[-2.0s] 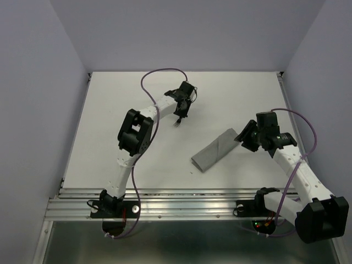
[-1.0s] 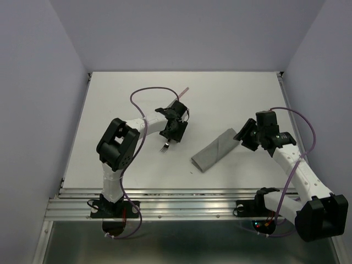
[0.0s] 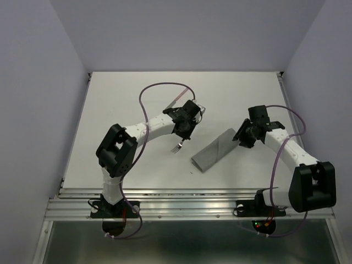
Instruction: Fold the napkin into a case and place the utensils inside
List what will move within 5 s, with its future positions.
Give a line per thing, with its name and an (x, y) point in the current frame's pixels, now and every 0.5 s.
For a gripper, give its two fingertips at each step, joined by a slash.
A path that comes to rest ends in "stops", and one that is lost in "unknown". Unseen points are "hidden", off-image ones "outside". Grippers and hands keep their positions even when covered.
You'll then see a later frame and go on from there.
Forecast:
pink-handled fork: (187, 136) (199, 147) (197, 159) (201, 160) (205, 160) (212, 157) (216, 156) stops
robot's left gripper: (186, 137)/(186, 137) (200, 149)/(200, 149) (196, 161)/(196, 161) (198, 165)/(199, 165) (205, 161)/(206, 162) (211, 160)/(211, 160) (216, 158)/(216, 159) (213, 156)/(218, 160) (211, 156)/(217, 161) (207, 161)/(212, 165) (209, 163)/(211, 164)
robot's right gripper: (234, 140)/(240, 144) (246, 136)/(248, 137) (242, 135)/(244, 137) (239, 135)/(241, 137) stops

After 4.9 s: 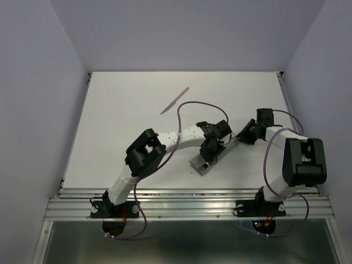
robot's left gripper: (209, 162)/(211, 164) (211, 161)/(212, 162) (214, 160)/(215, 160) (212, 157)/(214, 160) (201, 139)/(205, 143) (187, 156)/(187, 156) (194, 152)/(194, 152) (193, 163)/(193, 163) (193, 164)/(193, 164) (193, 165)/(193, 165) (185, 151)/(187, 151)
robot's right gripper: (237, 137)/(239, 139) (237, 137)/(239, 139) (237, 138)/(239, 141) (237, 140)/(240, 142) (240, 143)/(244, 146) (242, 146)/(243, 146) (215, 168)/(215, 168) (208, 175)/(208, 175) (203, 169)/(203, 169) (202, 169)/(202, 169) (214, 160)/(216, 161)

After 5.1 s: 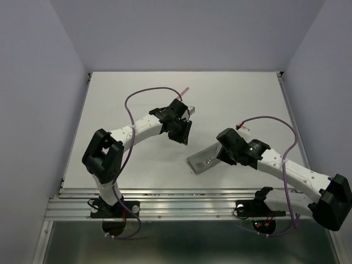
pink-handled knife: (175, 101) (175, 101) (175, 101) (175, 101) (175, 101) (172, 108) (167, 120) (181, 136) (189, 153) (191, 157) (191, 159)
robot's left gripper: (182, 142)/(187, 144) (165, 100)/(177, 104) (171, 96)/(182, 101) (175, 96)/(184, 100) (177, 97)/(182, 99) (176, 104)/(176, 104) (171, 116)/(171, 116) (191, 133)/(191, 133) (196, 149)/(196, 149) (199, 153)/(199, 153) (198, 156)/(198, 156)
robot's right gripper: (219, 155)/(222, 157) (241, 139)/(248, 144) (238, 143)/(246, 148) (238, 147)/(246, 152) (239, 148)/(247, 153) (237, 149)/(245, 154) (237, 140)/(244, 145) (243, 141)/(245, 142) (238, 139)/(240, 140) (234, 138)/(236, 139) (232, 138)/(234, 140)

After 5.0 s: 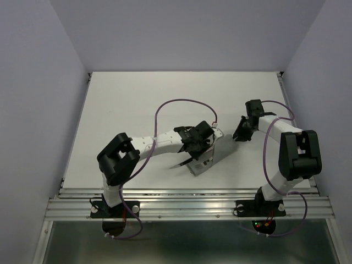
pink-handled knife: (191, 159) (194, 160) (200, 157) (204, 155) stops
robot's left gripper: (198, 156)/(198, 156) (200, 157)/(200, 157) (207, 154)/(207, 154) (213, 152)/(213, 152) (212, 149)/(215, 153) (208, 150)/(212, 154) (202, 154)/(205, 158) (199, 156)/(203, 161) (200, 158)/(202, 160) (202, 158)/(203, 160) (208, 157)/(208, 157)

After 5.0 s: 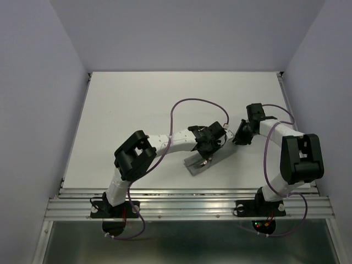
robot's left gripper: (208, 157)/(208, 157) (206, 154)/(209, 157) (201, 152)/(204, 155) (197, 156)/(199, 157) (196, 156)/(200, 161) (196, 158)/(200, 162) (197, 158)/(200, 162) (198, 159)/(199, 161) (199, 160)/(201, 162) (202, 162)/(203, 163) (201, 159)/(204, 163)

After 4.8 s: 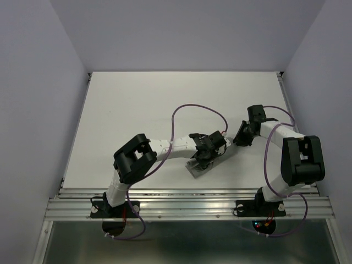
grey folded napkin: (212, 157) (212, 157) (212, 157) (212, 157) (213, 157) (214, 156) (215, 155) (216, 153) (216, 151) stops
pink-handled fork: (213, 161) (213, 161) (213, 161) (213, 161) (214, 161) (215, 160) (216, 158) (217, 156) stops
pink-handled knife: (207, 156) (206, 158) (206, 158) (206, 158) (206, 158) (207, 158) (209, 157) (211, 154) (213, 152) stops
robot's left gripper: (202, 160)/(204, 164) (199, 153)/(202, 157) (197, 156)/(200, 159) (197, 160)/(200, 164) (197, 160)/(201, 166) (199, 161)/(201, 165) (202, 160)/(203, 163) (204, 159)/(206, 161) (206, 154)/(208, 157) (208, 153)/(210, 155) (209, 151)/(211, 155)
robot's right gripper: (232, 143)/(234, 144) (240, 131)/(245, 135) (241, 136)/(246, 139) (241, 137)/(246, 141) (240, 138)/(245, 142) (240, 139)/(245, 142) (240, 140)/(245, 144) (242, 143)/(245, 145) (239, 141)/(242, 143) stops

